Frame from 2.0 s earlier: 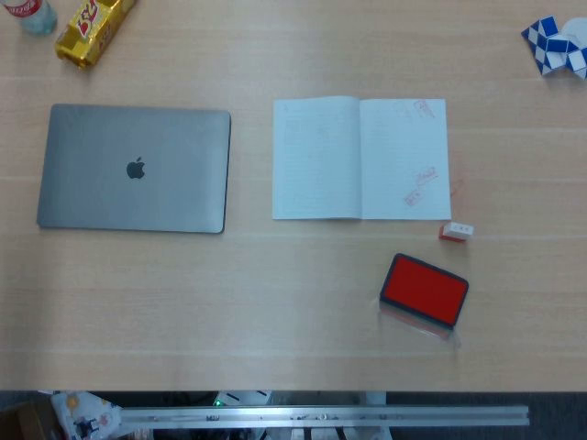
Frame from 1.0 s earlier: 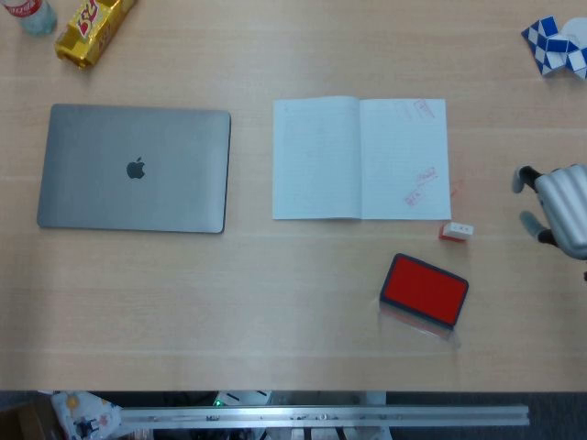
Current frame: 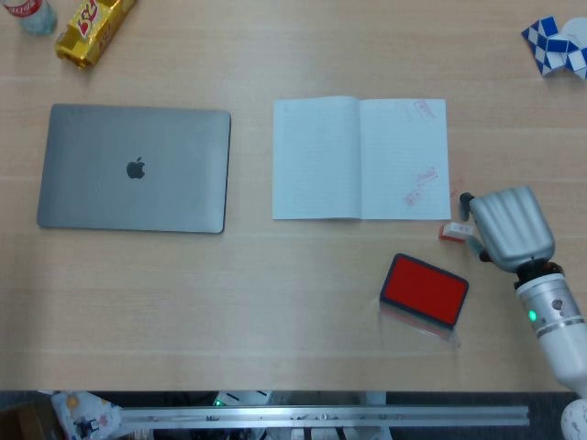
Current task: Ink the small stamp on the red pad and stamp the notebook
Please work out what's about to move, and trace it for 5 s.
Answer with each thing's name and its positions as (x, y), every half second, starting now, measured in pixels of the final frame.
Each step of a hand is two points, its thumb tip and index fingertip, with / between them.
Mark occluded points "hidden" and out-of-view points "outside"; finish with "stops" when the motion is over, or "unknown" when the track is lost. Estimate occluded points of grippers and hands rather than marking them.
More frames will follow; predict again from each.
silver robot hand: (470, 239)/(464, 217) (462, 238)/(459, 221) (457, 236)/(454, 220) (453, 235)/(451, 220) (452, 239)/(449, 225) (449, 245)/(446, 229) (449, 241)/(448, 226) (454, 240)/(453, 226) stops

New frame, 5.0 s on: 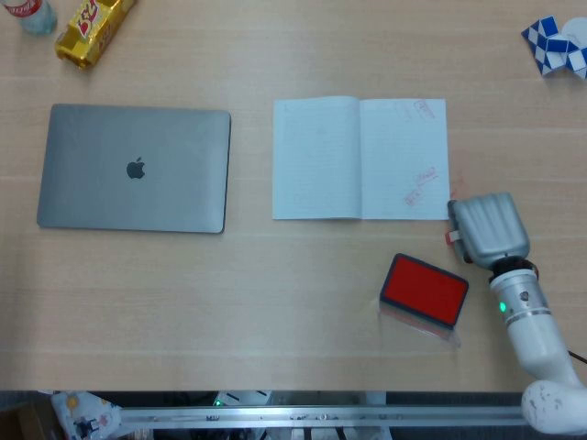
small red and white stamp: (461, 235) (452, 239) (434, 277) (430, 278) (428, 280) (429, 282) (431, 280) (432, 277) (433, 276) (437, 271) (442, 225)
silver robot hand: (457, 240)/(456, 228) (455, 245)/(451, 231) (434, 283)/(426, 269) (433, 282)/(424, 269) (432, 285)/(423, 272) (433, 287)/(424, 274) (434, 286)/(425, 273) (436, 282)/(427, 269) (437, 282)/(429, 269) (439, 277)/(432, 264) (447, 231)/(444, 217)

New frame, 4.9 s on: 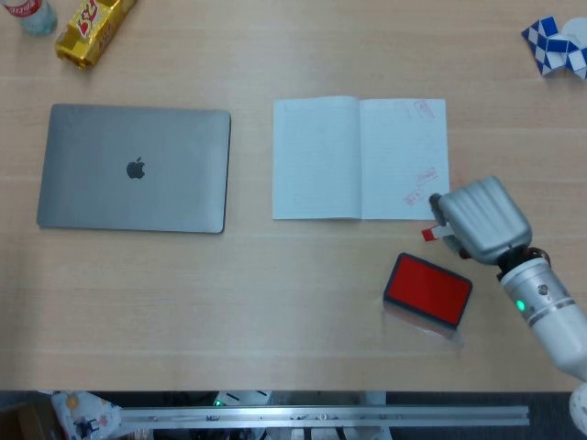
small red and white stamp: (440, 231) (449, 200) (425, 189) (405, 188) (400, 176) (395, 170) (390, 171) (389, 170) (390, 169) (393, 168) (416, 160)
silver robot hand: (446, 237)/(442, 224) (454, 205)/(449, 192) (431, 192)/(425, 180) (410, 191)/(403, 178) (405, 180)/(397, 167) (399, 174)/(391, 161) (394, 175)/(386, 162) (393, 175)/(385, 162) (394, 174)/(386, 161) (398, 172)/(390, 159) (420, 164)/(415, 150)

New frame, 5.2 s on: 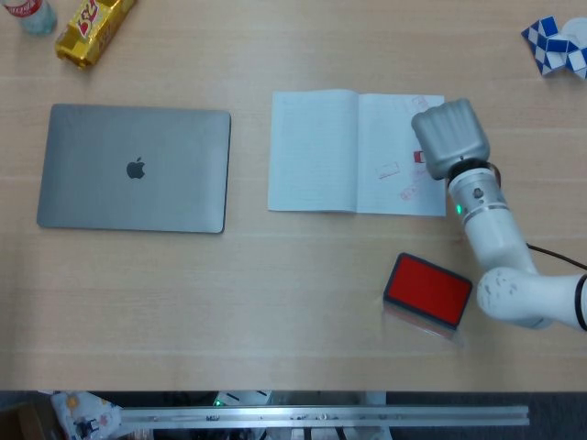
small red and white stamp: (431, 155) (437, 156) (428, 155) (428, 154) (427, 153) (418, 152) (417, 154) (416, 154) (415, 152) (418, 145) (415, 150)
silver robot hand: (434, 160)/(429, 146) (438, 161)/(435, 146) (430, 160)/(426, 146) (428, 159)/(425, 145) (426, 159)/(423, 144) (423, 157)/(420, 141) (421, 158)/(417, 143) (418, 157)/(414, 143) (417, 155)/(413, 140) (420, 150)/(416, 135) (417, 155)/(413, 140)

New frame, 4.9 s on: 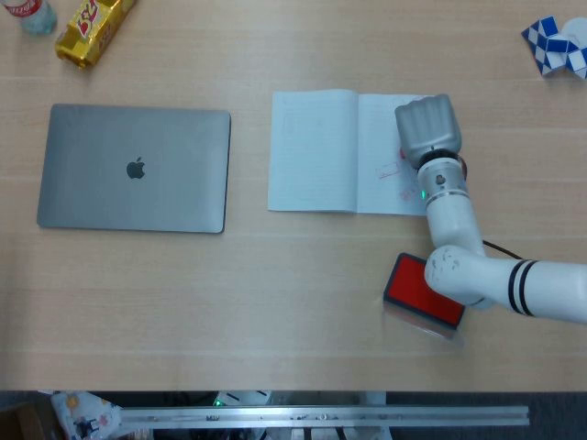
small red and white stamp: (415, 149) (415, 151) (416, 149) (419, 136) (425, 130) (422, 135) (419, 139) stops
silver robot hand: (417, 154)/(413, 139) (418, 156)/(413, 141) (419, 153)/(415, 139) (425, 141)/(421, 126) (428, 135)/(425, 120) (424, 139)/(421, 125) stops

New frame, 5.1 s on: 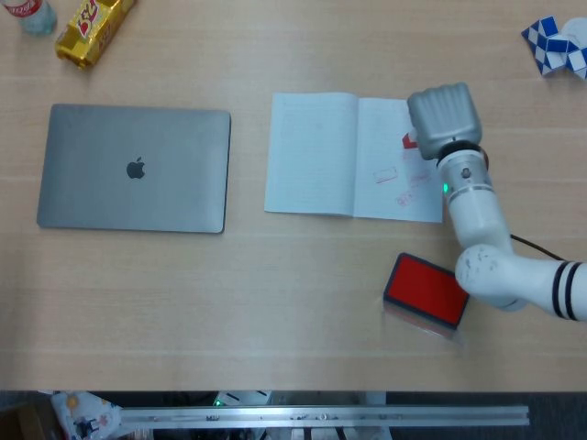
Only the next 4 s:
small red and white stamp: (418, 139) (448, 163) (461, 190) (459, 204) (460, 208) stops
silver robot hand: (425, 143)/(421, 128) (455, 166)/(448, 152) (466, 194)/(457, 181) (465, 208)/(456, 196) (466, 213)/(456, 200) (468, 215)/(456, 199) (473, 217)/(459, 195) (523, 202)/(513, 175) outside

